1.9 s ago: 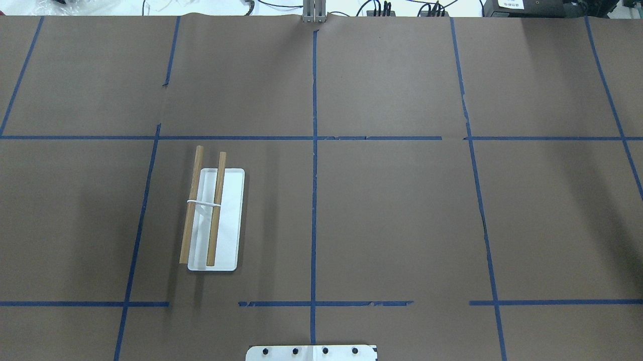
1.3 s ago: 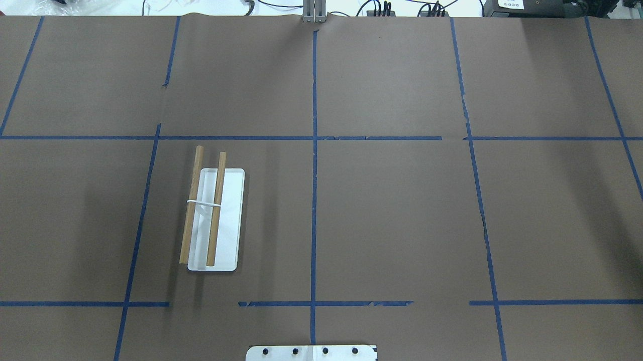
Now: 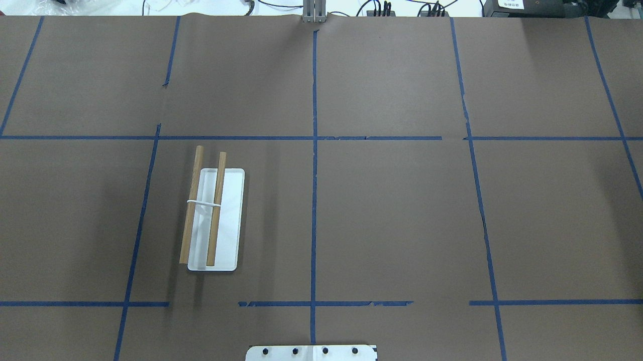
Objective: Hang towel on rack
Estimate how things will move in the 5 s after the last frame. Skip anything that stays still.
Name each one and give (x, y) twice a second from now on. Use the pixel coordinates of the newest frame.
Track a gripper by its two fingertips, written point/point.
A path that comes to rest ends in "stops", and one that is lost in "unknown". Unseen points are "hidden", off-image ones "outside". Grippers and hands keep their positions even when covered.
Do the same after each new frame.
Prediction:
purple towel: hidden hidden hidden hidden hidden (637, 171) (554, 144) (404, 154) (345, 176) (323, 186) (320, 189)
robot's left gripper: outside outside outside outside outside outside outside/(31, 92) (98, 86)/(133, 76) (208, 127)/(244, 99) (256, 141)/(293, 108) (285, 158)/(323, 125)
robot's right gripper: outside outside outside outside outside outside (602, 116)/(603, 116) (432, 120)/(433, 121) (344, 144)/(345, 145) (316, 157)/(317, 157) (311, 161)/(312, 161)

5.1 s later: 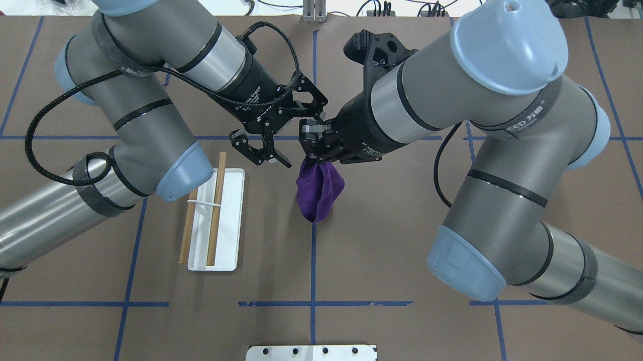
purple towel: (320, 190) (320, 189) (320, 189) (318, 187) (311, 188) (257, 188) (214, 178) stops
robot's left gripper: (289, 162)/(326, 130) (303, 165)/(328, 143) (310, 166)/(325, 153) (317, 161)/(318, 160) (303, 166)/(304, 165) (233, 164)/(234, 164) (156, 157)/(157, 157) (129, 165)/(130, 164) (123, 171)/(136, 165) (115, 173)/(136, 163) (63, 141)/(82, 142)
robot's right gripper: (310, 160)/(311, 161) (310, 160)/(311, 160) (311, 158)/(312, 158) (311, 157)/(314, 157) (337, 148)/(366, 156) (393, 133)/(437, 149) (412, 129)/(454, 144) (413, 127)/(456, 142) (416, 126)/(459, 142) (449, 117)/(490, 132) (541, 119)/(584, 125)

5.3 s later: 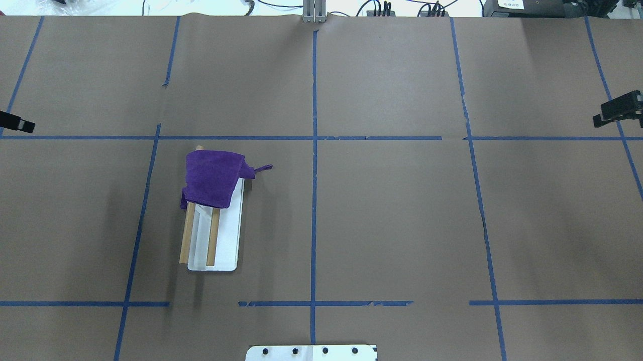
robot's left gripper: (12, 122)/(34, 128) outside outside outside outside outside outside stops
robot's right gripper: (596, 122)/(639, 122) outside outside outside outside outside outside stops

